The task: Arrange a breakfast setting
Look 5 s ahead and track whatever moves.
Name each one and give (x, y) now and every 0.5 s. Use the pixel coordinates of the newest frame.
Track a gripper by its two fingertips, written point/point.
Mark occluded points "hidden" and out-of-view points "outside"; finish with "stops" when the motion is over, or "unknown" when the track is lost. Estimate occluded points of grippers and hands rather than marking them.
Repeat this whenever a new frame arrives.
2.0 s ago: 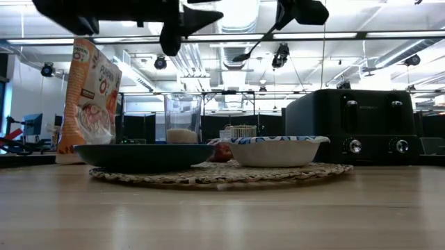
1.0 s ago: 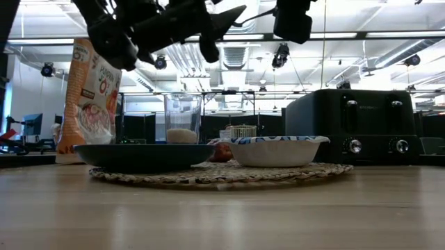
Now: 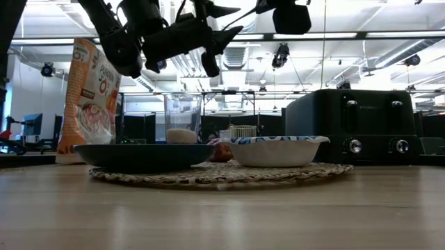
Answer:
iridescent metal spoon: (237, 21) (235, 21) (232, 22) (230, 22) (235, 34) (239, 45) (240, 53) (241, 49) (242, 45) stops
robot's left gripper: (241, 24)/(239, 9) (241, 21)/(239, 12) (239, 12)/(239, 12) (239, 13)/(239, 13) (238, 25)/(238, 25) (243, 42)/(243, 42) (244, 52)/(244, 52) (245, 52)/(245, 52) (248, 46)/(248, 46) (253, 45)/(253, 45) (253, 47)/(253, 47)
robot's right gripper: (259, 12)/(258, 12) (259, 14)/(259, 14) (258, 14)/(258, 14) (249, 25)/(250, 17) (235, 24)/(241, 22) (257, 41)/(264, 40) (253, 55)/(260, 55) (252, 64)/(260, 65) (249, 64)/(258, 66) (251, 65)/(258, 67) (253, 68)/(255, 68)

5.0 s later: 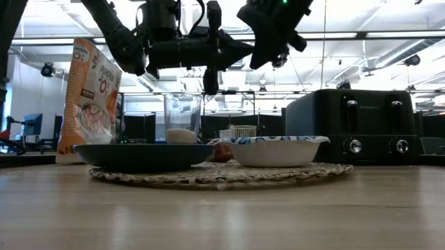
iridescent metal spoon: (245, 45) (250, 53) (257, 57) (276, 65) (299, 80) (321, 95) (343, 111) (351, 129) (350, 147) (350, 163) (355, 167)
robot's left gripper: (253, 47)/(253, 47) (254, 47)/(254, 45) (256, 44)/(254, 32) (241, 22)/(235, 11) (229, 0)/outside outside (184, 19)/(182, 11) outside outside outside outside
robot's right gripper: (253, 68)/(255, 68) (255, 69)/(255, 69) (257, 59)/(257, 59) (288, 63)/(288, 63) (317, 74)/(317, 74) (337, 82)/(337, 82) (363, 101)/(364, 101) (371, 127)/(371, 127) (367, 162)/(367, 162) (357, 164)/(361, 166) (361, 154)/(376, 160)

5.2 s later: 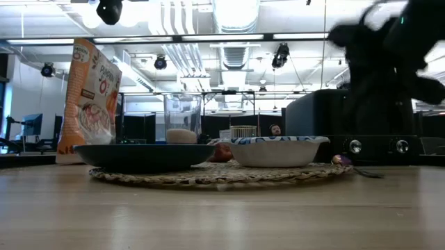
robot's left gripper: outside outside outside (145, 4)/outside (152, 14)/(151, 6) stops
robot's right gripper: (349, 119)/(360, 125) (347, 40)/(342, 54) (362, 65)/(356, 76) (374, 85)/(366, 94) (354, 95)/(351, 102) (354, 113)/(355, 121) (346, 102)/(348, 110) (348, 99)/(348, 108) (347, 98)/(352, 105) stops

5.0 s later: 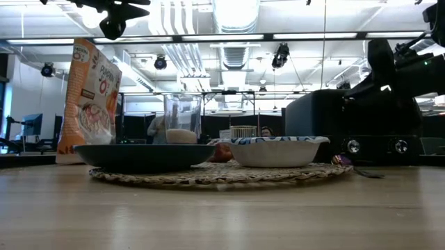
robot's left gripper: (150, 13)/(149, 5) (150, 13)/(149, 5) (150, 32)/(150, 25) (146, 61)/(144, 54) (141, 81)/(139, 74) (135, 98)/(134, 93) (133, 113)/(132, 108) (136, 115)/(135, 109) (135, 119)/(135, 114) (134, 125)/(134, 120) (133, 129)/(133, 124)
robot's right gripper: (345, 96)/(350, 103) (349, 77)/(352, 86) (352, 67)/(355, 76) stops

